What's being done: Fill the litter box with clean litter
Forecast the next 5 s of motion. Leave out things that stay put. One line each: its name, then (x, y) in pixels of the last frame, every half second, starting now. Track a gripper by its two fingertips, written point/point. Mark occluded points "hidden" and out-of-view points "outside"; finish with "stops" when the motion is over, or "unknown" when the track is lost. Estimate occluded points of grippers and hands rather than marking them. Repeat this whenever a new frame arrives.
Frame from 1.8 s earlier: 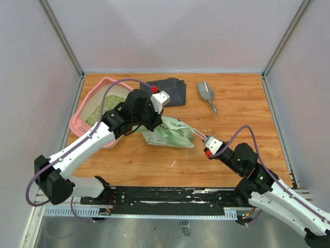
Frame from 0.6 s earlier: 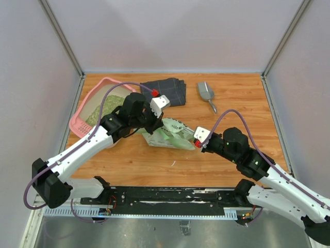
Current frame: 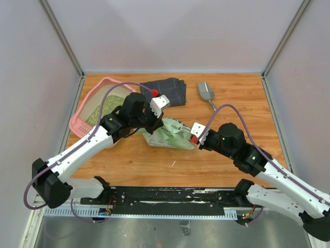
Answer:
green litter bag: (167, 134) (166, 134) (165, 134) (166, 142) (165, 147) (166, 147) (164, 143) (162, 141) stops
white bag clip: (193, 132) (191, 132) (190, 132) (190, 139) (194, 142) (195, 142) (193, 139) (192, 137) (191, 135) stops
robot's left gripper: (164, 124)/(164, 124) (164, 124)/(164, 124) (164, 123)/(164, 124) (168, 127)/(171, 135) (173, 133)/(175, 142) (172, 138)/(172, 138) (170, 133)/(170, 133) (169, 131)/(169, 131) stops
robot's right gripper: (194, 135)/(195, 132) (191, 134)/(192, 131) (193, 134)/(194, 131) (192, 141)/(193, 138) (195, 144)/(196, 142) (195, 144)/(196, 142) (191, 140)/(192, 137) (190, 140)/(190, 137) (186, 138)/(186, 136) (189, 139)/(190, 129) (187, 139)/(189, 127)

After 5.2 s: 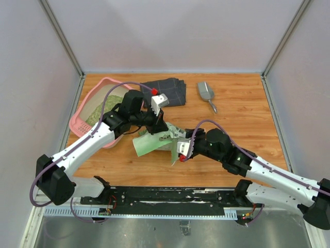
white bag clip: (186, 135) (190, 138) stops
robot's left gripper: (168, 129)/(168, 129) (168, 128)/(168, 128) (167, 127)/(167, 127) (167, 126)/(167, 126) (168, 127)/(168, 127) (168, 125)/(168, 125) (161, 116)/(164, 120) (172, 129)/(175, 139) (167, 134)/(168, 136) (167, 135)/(167, 135) (167, 133)/(167, 133)
robot's right gripper: (183, 142)/(185, 130) (190, 148)/(193, 135) (190, 148)/(192, 136) (187, 138)/(188, 136) (186, 139)/(187, 137) (185, 137)/(186, 135) (185, 138)/(186, 136) (189, 137)/(190, 135) (189, 137)/(190, 135) (189, 139)/(190, 137) (186, 139)/(187, 137)

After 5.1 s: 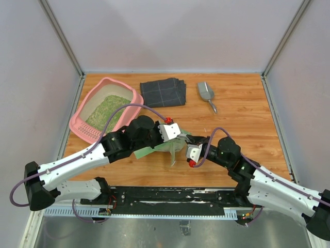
green litter bag: (162, 142) (162, 142) (161, 143) (160, 143) (161, 144) (159, 148) (158, 149) (157, 149) (158, 148) (159, 153) (161, 153)
white bag clip: (191, 138) (188, 137) (186, 136) (183, 136) (184, 138) (184, 145) (185, 149) (185, 150) (187, 151) (188, 156) (192, 154)
robot's left gripper: (167, 133)/(167, 133) (167, 132)/(167, 132) (167, 132)/(167, 132) (166, 132)/(166, 132) (167, 132)/(167, 134) (169, 128)/(173, 137) (167, 142)/(172, 150) (160, 124)/(169, 134) (134, 128)/(149, 134) (149, 148)/(159, 151) (156, 139)/(168, 142)
robot's right gripper: (185, 138)/(186, 136) (183, 136)/(183, 134) (181, 136)/(181, 133) (178, 135)/(179, 132) (180, 144)/(186, 125) (185, 149)/(194, 127) (193, 146)/(207, 129) (201, 145)/(218, 131) (212, 141)/(232, 133) (217, 138)/(238, 131) (216, 137)/(237, 130)

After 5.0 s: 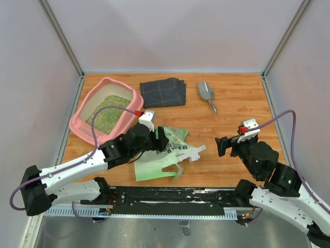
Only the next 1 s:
robot's left gripper: (156, 136)/(168, 139) (136, 107)/(157, 111) (117, 110)/(137, 114)
robot's right gripper: (216, 137)/(237, 130) (227, 129)/(250, 126) (232, 124)/(256, 123)

